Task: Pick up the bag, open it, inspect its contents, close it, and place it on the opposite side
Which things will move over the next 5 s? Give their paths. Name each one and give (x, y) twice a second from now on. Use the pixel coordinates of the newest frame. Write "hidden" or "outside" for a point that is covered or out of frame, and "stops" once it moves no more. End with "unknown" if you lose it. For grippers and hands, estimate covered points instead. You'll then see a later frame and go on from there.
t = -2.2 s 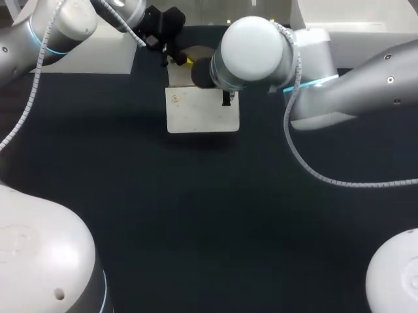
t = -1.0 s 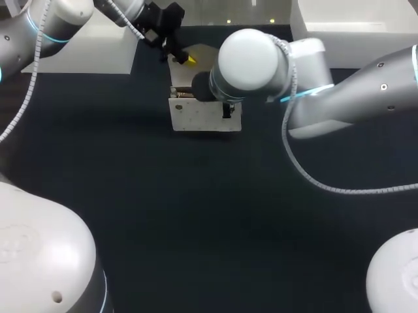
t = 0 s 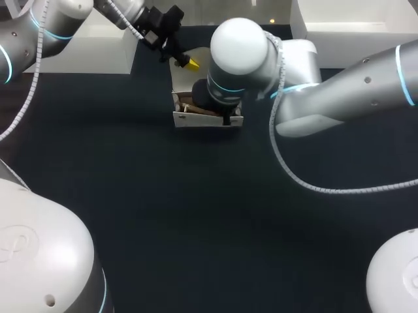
white handbag: (206, 91) (206, 91) (206, 91) (206, 91) (206, 93) (206, 102) (205, 103) (204, 109) (203, 115) (203, 117) (202, 120)
robot's left gripper: (194, 63) (193, 65) (193, 65) (193, 65) (193, 63) (195, 68) (195, 71) (195, 81) (194, 90) (194, 91) (193, 98)
robot's right gripper: (223, 103) (221, 102) (221, 102) (221, 102) (221, 94) (223, 80) (224, 90) (222, 102) (220, 112) (219, 112) (218, 127)

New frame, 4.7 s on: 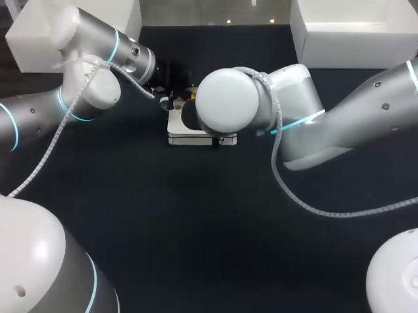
white handbag: (202, 118) (202, 122) (201, 124) stops
robot's left gripper: (194, 93) (194, 99) (193, 103) (193, 105) (193, 105) (193, 105) (193, 108) (190, 103) (188, 99) (189, 109) (185, 117)
robot's right gripper: (216, 118) (218, 129) stops

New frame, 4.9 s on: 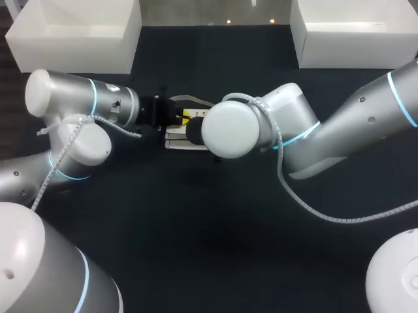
robot's left gripper: (186, 117) (186, 116) (187, 116) (186, 115) (184, 115) (184, 111) (179, 108) (170, 103) (161, 101) (163, 96) (164, 96)
robot's right gripper: (218, 131) (218, 131) (219, 132) (217, 131) (217, 131) (218, 131) (217, 132) (220, 120) (227, 107) (229, 99) (229, 99)

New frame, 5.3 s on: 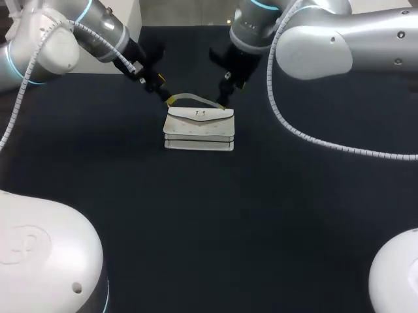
robot's left gripper: (166, 89) (165, 86) (160, 86) (159, 97) (159, 103) (161, 108) (163, 109) (166, 111) (169, 112) stops
robot's right gripper: (232, 95) (239, 87) (243, 87) (242, 96) (240, 104) (236, 108) (232, 111) (229, 113) (227, 115) stops

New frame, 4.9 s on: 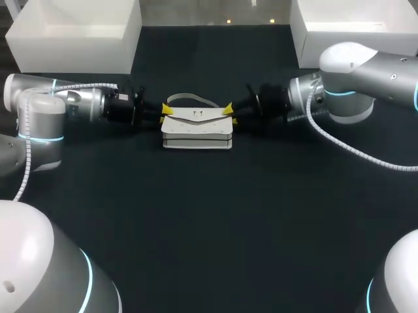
white handbag: (197, 125) (197, 126) (197, 126) (197, 126) (197, 126) (193, 125) (176, 121) (157, 118) (138, 113) (119, 112) (99, 110)
robot's left gripper: (168, 114) (167, 113) (160, 112) (159, 118) (163, 123) (161, 123) (146, 120) (126, 115) (107, 108) (87, 109) (67, 108)
robot's right gripper: (228, 117) (228, 117) (235, 114) (246, 114) (257, 113) (268, 113) (284, 106) (305, 101) (318, 96) (324, 94) (324, 94)

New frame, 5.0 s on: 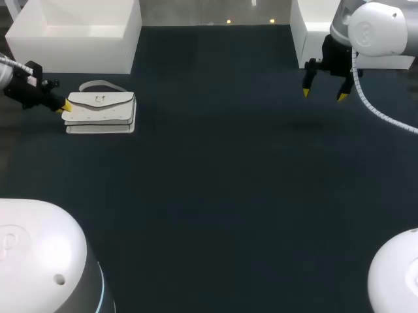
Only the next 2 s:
white handbag: (99, 110) (83, 108) (71, 106) (68, 102) (67, 100)
robot's left gripper: (67, 108) (49, 105) (36, 102) (35, 100) (33, 96)

